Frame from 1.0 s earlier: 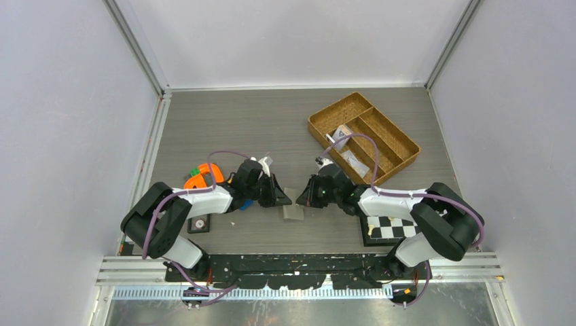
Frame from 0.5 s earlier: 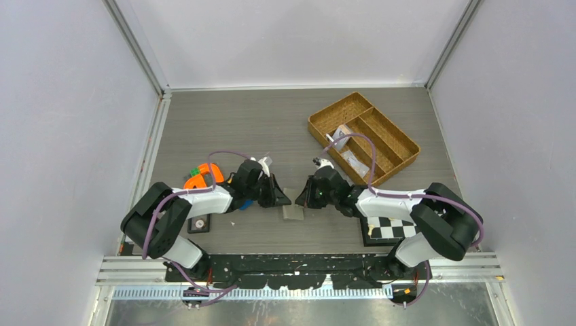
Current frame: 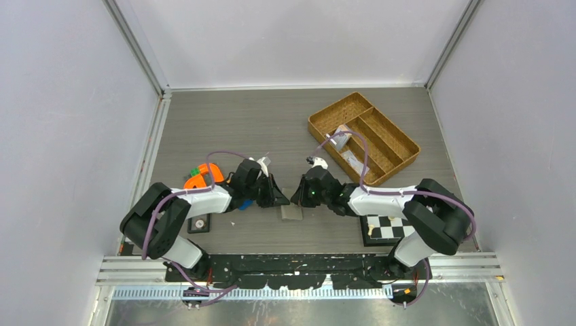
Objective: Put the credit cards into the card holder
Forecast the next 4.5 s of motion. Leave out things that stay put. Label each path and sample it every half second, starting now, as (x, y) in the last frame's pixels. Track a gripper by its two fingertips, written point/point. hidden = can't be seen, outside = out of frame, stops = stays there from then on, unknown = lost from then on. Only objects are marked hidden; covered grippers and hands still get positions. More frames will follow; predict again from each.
robot's left gripper: (287, 203)/(288, 203) (287, 204)/(288, 204) (288, 206)/(289, 206) (288, 207)/(289, 207) (288, 207)/(289, 207) (288, 207)/(289, 207) (287, 207)/(288, 207) (286, 194)/(298, 188) (234, 166)/(258, 161) (192, 162)/(223, 160)
robot's right gripper: (292, 200)/(293, 200) (295, 202)/(295, 202) (295, 203)/(295, 203) (299, 205)/(299, 205) (300, 206)/(300, 206) (299, 207)/(299, 207) (299, 210)/(299, 210) (306, 189)/(324, 191) (354, 156)/(376, 165) (378, 149)/(403, 157)

